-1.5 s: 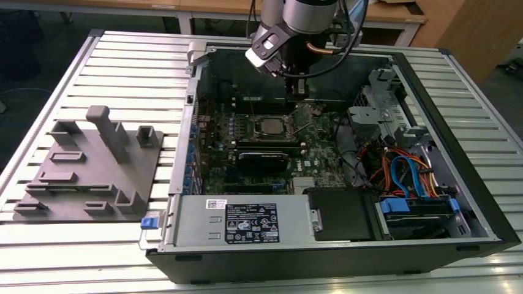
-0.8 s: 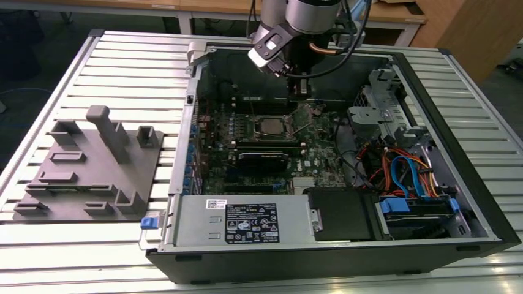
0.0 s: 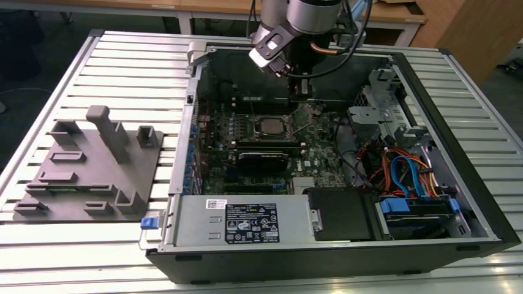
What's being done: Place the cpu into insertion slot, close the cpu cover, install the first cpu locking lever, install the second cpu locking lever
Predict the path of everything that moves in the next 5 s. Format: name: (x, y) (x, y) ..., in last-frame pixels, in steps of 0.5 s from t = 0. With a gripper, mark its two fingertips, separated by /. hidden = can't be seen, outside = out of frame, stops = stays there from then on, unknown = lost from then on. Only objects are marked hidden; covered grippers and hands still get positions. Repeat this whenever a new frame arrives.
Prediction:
gripper: (291, 112)/(291, 112) (291, 112)/(291, 112) (291, 112)/(291, 112) (293, 112)/(293, 112) (294, 112)/(294, 112) (296, 113)/(296, 113) (298, 113)/(298, 113) (303, 114)/(303, 114) (308, 114)/(308, 114) stops

